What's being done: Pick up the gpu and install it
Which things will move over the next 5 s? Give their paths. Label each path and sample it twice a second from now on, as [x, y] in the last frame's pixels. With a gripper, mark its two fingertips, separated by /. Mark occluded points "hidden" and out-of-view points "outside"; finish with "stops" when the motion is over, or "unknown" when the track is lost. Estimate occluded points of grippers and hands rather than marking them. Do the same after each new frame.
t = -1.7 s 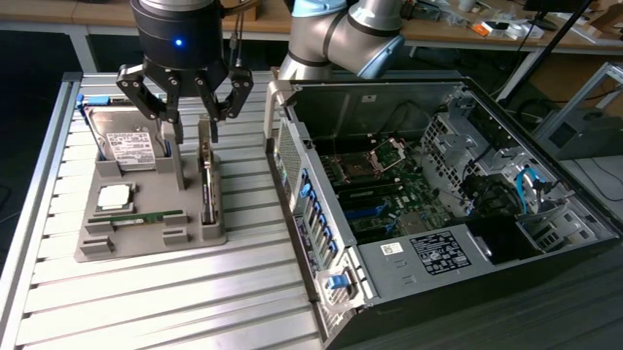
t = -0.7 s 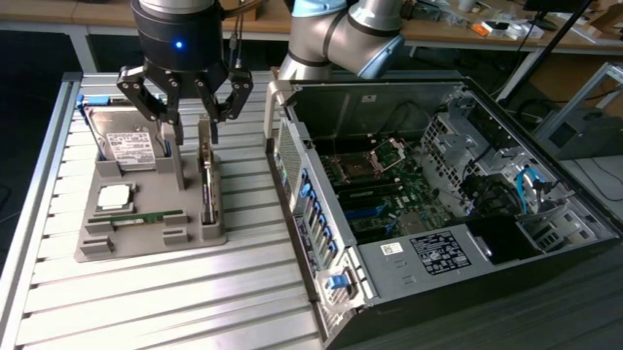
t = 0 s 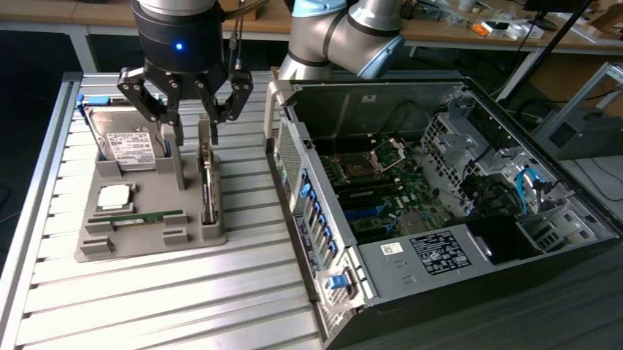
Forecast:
gripper: [212, 139]/[181, 140] [212, 140]/[181, 141] [213, 140]/[182, 142] [213, 141]/[182, 142] [213, 143]/[182, 144] [213, 146]/[182, 148] [213, 147]/[183, 148] stops

